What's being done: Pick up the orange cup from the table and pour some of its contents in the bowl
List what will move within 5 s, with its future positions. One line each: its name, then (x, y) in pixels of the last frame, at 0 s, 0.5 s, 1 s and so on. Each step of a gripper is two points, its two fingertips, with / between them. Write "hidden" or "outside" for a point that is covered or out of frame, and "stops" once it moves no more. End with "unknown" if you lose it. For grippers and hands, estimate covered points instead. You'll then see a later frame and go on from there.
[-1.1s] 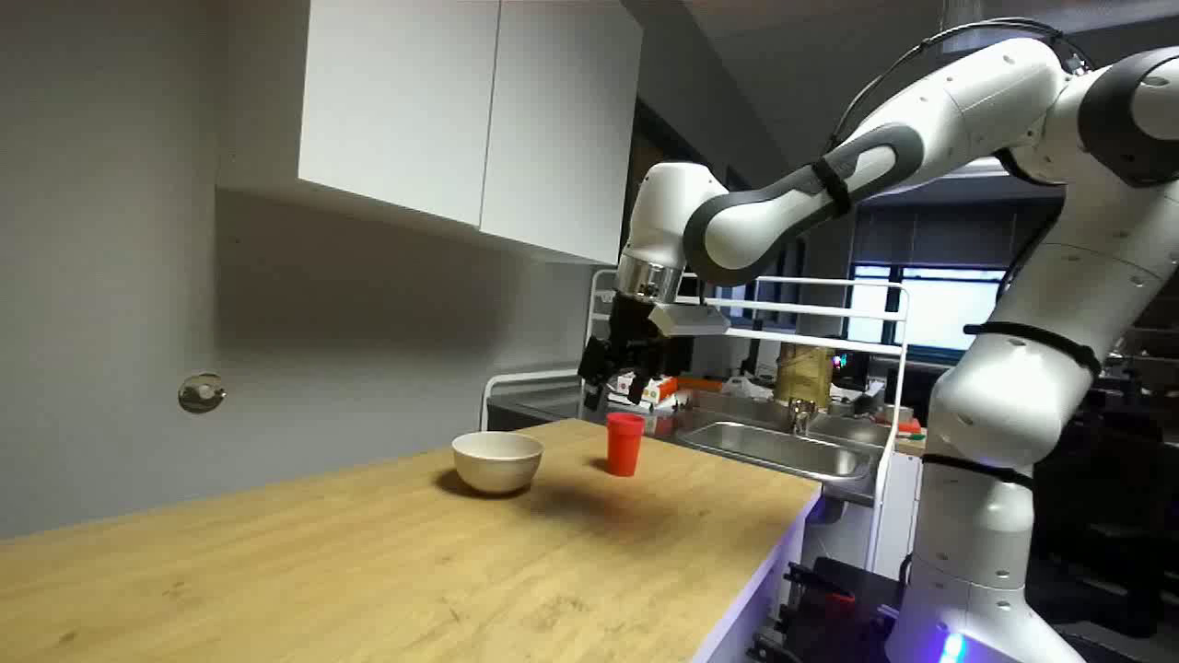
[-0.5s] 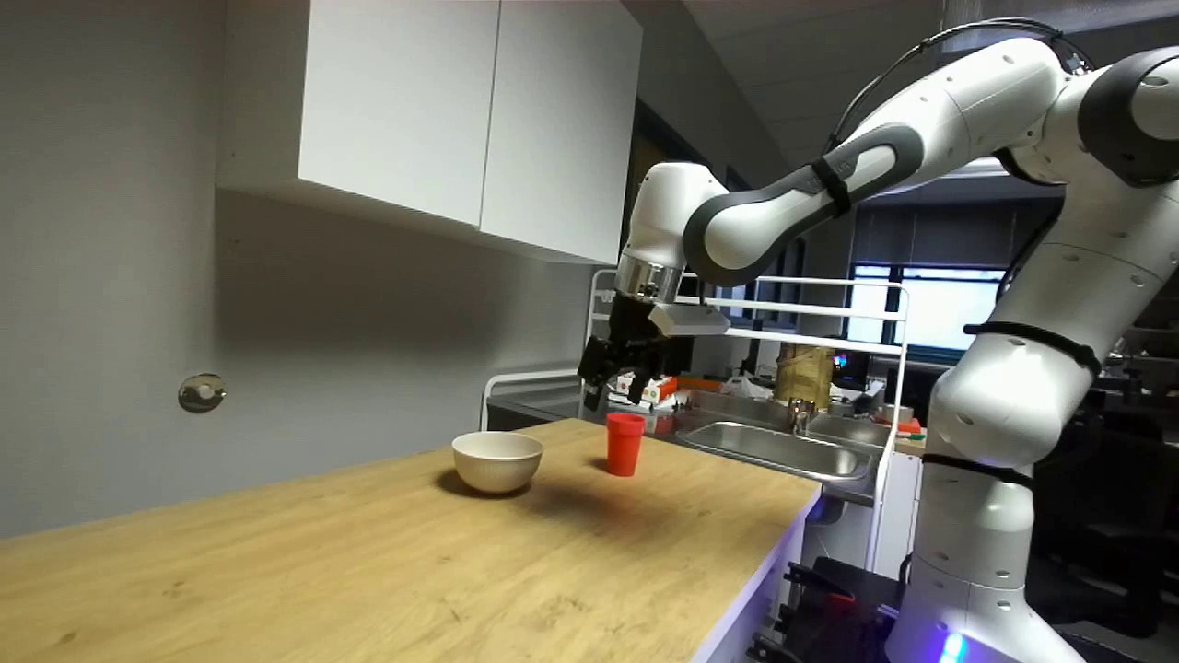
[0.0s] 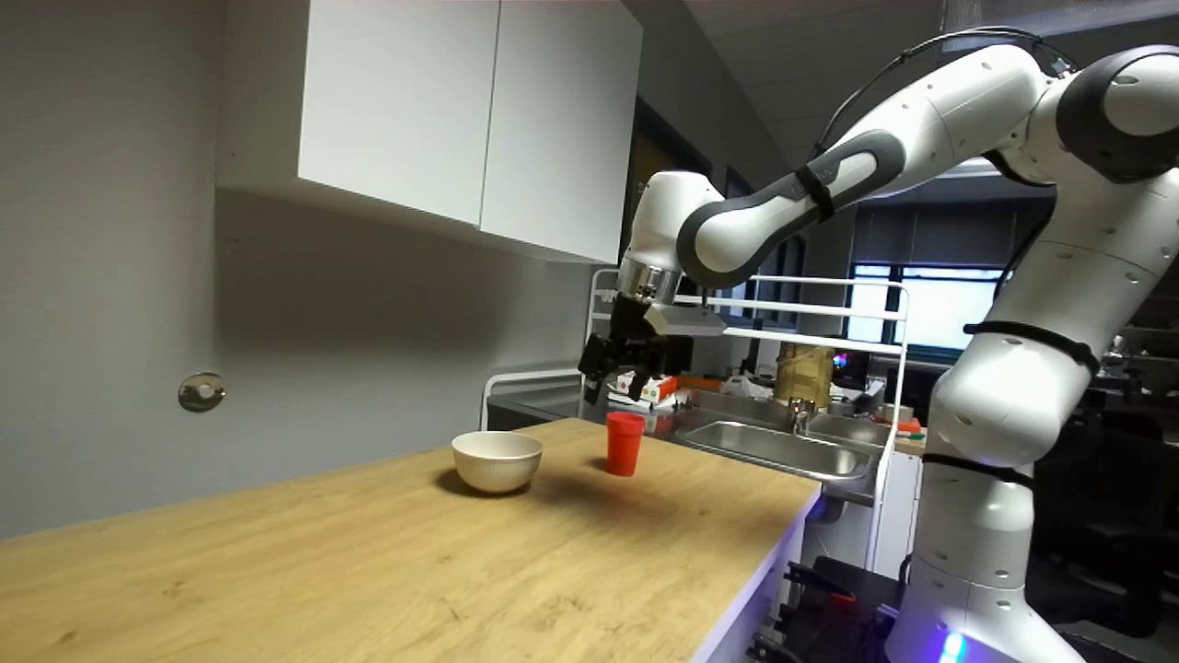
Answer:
orange cup: (625, 444) (625, 444) (625, 444) (625, 444) (622, 443) (604, 437) (573, 418) (551, 403) (535, 395) (527, 390) hidden
gripper: (631, 397)/(592, 401) (637, 392)/(598, 389) (650, 403)/(613, 395) (662, 435)/(623, 426) (648, 442)/(626, 438) (622, 430)/(619, 429) (593, 411)/(591, 411) (568, 389)/(565, 390) (555, 378)/(553, 379) (548, 370)/(545, 372) (539, 360)/(537, 362)

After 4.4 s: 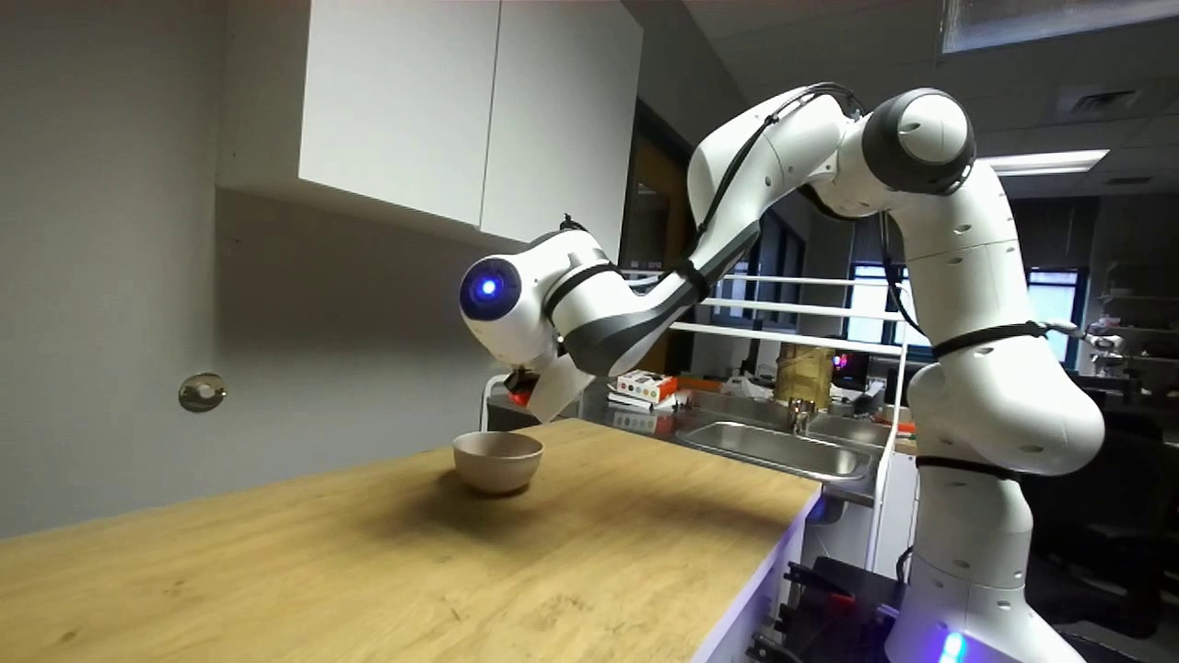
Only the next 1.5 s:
gripper: (550, 372)/(548, 374) (540, 362)/(537, 364) (540, 353)/(538, 355) (542, 345)/(540, 347)

